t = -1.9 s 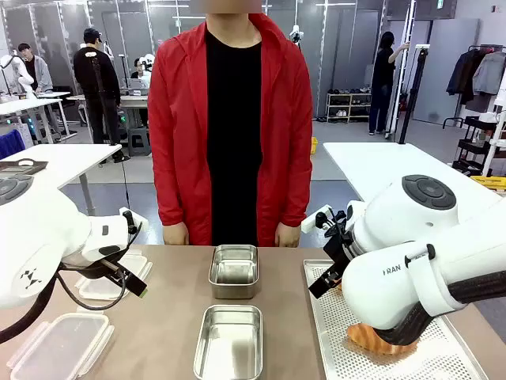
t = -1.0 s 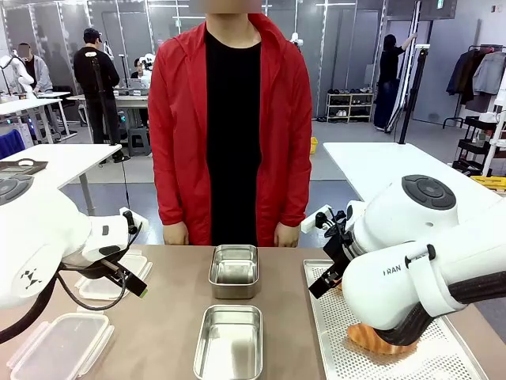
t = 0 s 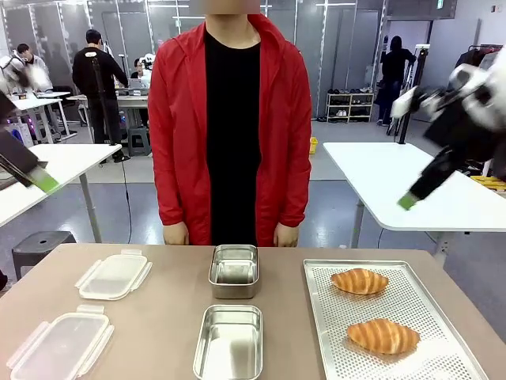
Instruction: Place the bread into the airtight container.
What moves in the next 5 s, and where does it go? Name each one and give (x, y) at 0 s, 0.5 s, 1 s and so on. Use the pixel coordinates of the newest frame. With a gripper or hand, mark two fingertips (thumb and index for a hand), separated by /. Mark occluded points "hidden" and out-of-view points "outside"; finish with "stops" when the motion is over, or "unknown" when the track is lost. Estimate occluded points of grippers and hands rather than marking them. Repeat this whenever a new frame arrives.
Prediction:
large croissant: (383, 336) (383, 336) (383, 336) (383, 336) (383, 336) (383, 336) (383, 336) (383, 336) (382, 336) (378, 330) (360, 295)
robot's left gripper: (49, 189)/(34, 183) outside stops
robot's right gripper: (424, 184)/(405, 204) (491, 178)/(481, 203) (493, 179)/(483, 204) (444, 199)/(462, 234) (399, 255)/(413, 290) (389, 284)/(401, 318) (383, 303)/(390, 336) (382, 316)/(388, 348) (382, 329)/(387, 355) (382, 334)/(384, 350) (382, 308)/(383, 322)

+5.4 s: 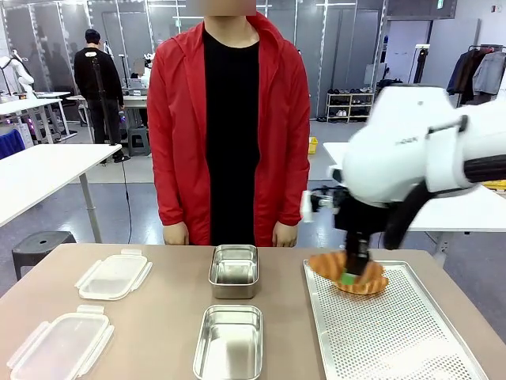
large croissant: (345, 268) (259, 280) (242, 289) (241, 291) (250, 309) (246, 323) (240, 334) (234, 346) stops
robot's right gripper: (351, 270)/(351, 283) (261, 281)/(257, 294) (240, 292)/(234, 306) (242, 292)/(235, 305) (251, 302)/(235, 308) (240, 333)/(221, 333) (243, 341)/(205, 342) (245, 337)/(204, 339) (245, 337)/(204, 339) (245, 337)/(204, 339) (250, 319)/(208, 321)

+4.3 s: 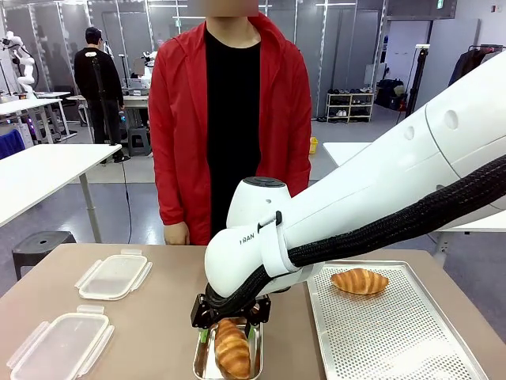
large clear plastic lid: (61, 348) (61, 348) (61, 348) (61, 348) (61, 348) (68, 346) (106, 340) (207, 322) (228, 338) stops
hand on the left: (188, 245)/(183, 249) (190, 244)/(185, 248) (192, 242)/(187, 247) (189, 238)/(183, 244) (184, 234)/(177, 241) (128, 293)/(112, 300) (125, 291)/(104, 305) (179, 297)/(168, 310) (200, 321)/(184, 334) (204, 326)/(189, 342) (207, 340)/(195, 354)
hand on the right: outside outside (278, 243)/(282, 249) (284, 237)/(284, 244) (292, 230)/(287, 239) (293, 258)/(291, 272) (285, 296)/(278, 311) (270, 303)/(278, 318) (258, 322)/(274, 339) (258, 324)/(272, 342) (252, 325)/(263, 341)
robot's right gripper: (245, 337)/(204, 339) (245, 336)/(204, 338) (282, 277)/(238, 281) (398, 203)/(357, 211) outside/(489, 142) outside outside outside outside outside (416, 186)/(408, 204)

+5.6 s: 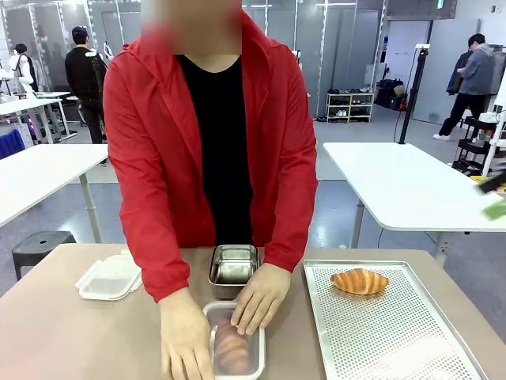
hand on the left: (210, 375)/(201, 378) (191, 334)/(183, 342) (173, 292)/(164, 303) (165, 263)/(158, 275) (175, 252)/(170, 261) (185, 240)/(181, 248) (185, 235)/(182, 241) (173, 237)/(169, 245) (177, 238)/(173, 246) (191, 239)/(187, 246) (194, 239)/(189, 246)
hand on the right: (234, 323)/(240, 332) (271, 282)/(279, 292) (308, 241)/(317, 251) (324, 220)/(332, 229) (306, 229)/(314, 237) (289, 238)/(295, 245) (272, 243)/(277, 248) (258, 240)/(263, 247) (264, 242)/(269, 249) (281, 243)/(285, 249) (280, 243)/(285, 249)
robot's right gripper: (466, 194)/(469, 216) outside outside outside outside (464, 217)/(487, 252) (384, 250)/(406, 282) (379, 250)/(397, 282) (374, 248)/(391, 280) (362, 257)/(374, 284) (358, 262)/(368, 286)

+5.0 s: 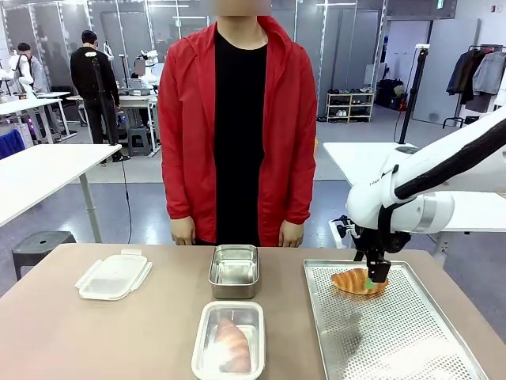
small croissant: (360, 281) (359, 281) (359, 281) (358, 280) (353, 259) (327, 240) (275, 233) (246, 237) (242, 241) (237, 245) (240, 253)
robot's right gripper: (358, 262)/(368, 286) (360, 264)/(368, 288) (358, 271)/(363, 293) (358, 280)/(361, 291) (357, 261)/(362, 276) (333, 235)/(337, 249) (278, 228)/(277, 241) (241, 240)/(238, 253) (238, 243)/(236, 256) (238, 243)/(235, 256) (243, 253)/(230, 262)

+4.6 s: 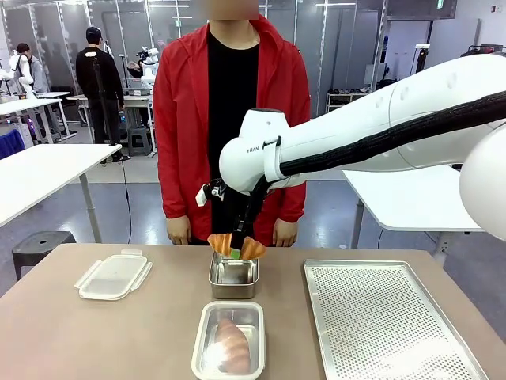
small croissant: (236, 246) (240, 255) (240, 262) (234, 268) (230, 272) stops
small clear plastic lid: (114, 276) (114, 276) (114, 276) (114, 276) (114, 276) (114, 276) (114, 276) (114, 276) (114, 276) (114, 276) (214, 215)
hand on the left: (190, 239)/(185, 246) (190, 240)/(185, 247) (190, 240)/(185, 247) (190, 240)/(185, 247) (190, 241)/(185, 247) (190, 241)/(185, 247) (186, 241)/(180, 247) (175, 240)/(168, 247) (165, 240)/(155, 246) (149, 272)/(138, 273) (184, 207)/(182, 219)
hand on the right: (274, 242)/(278, 248) (274, 243)/(278, 248) (274, 243)/(278, 249) (274, 243)/(279, 249) (274, 243)/(279, 249) (274, 243)/(278, 249) (272, 242)/(277, 248) (269, 240)/(272, 247) (266, 239)/(268, 246) (260, 227)/(258, 237) (249, 211)/(244, 235)
robot's right gripper: (238, 244)/(234, 256) (244, 254)/(229, 262) (244, 260)/(225, 264) (242, 264)/(218, 268) (243, 263)/(214, 268) (243, 263)/(214, 268) (243, 263)/(214, 268) (254, 235)/(224, 238) (316, 179)/(288, 183) (431, 148)/(403, 149) outside/(502, 146)

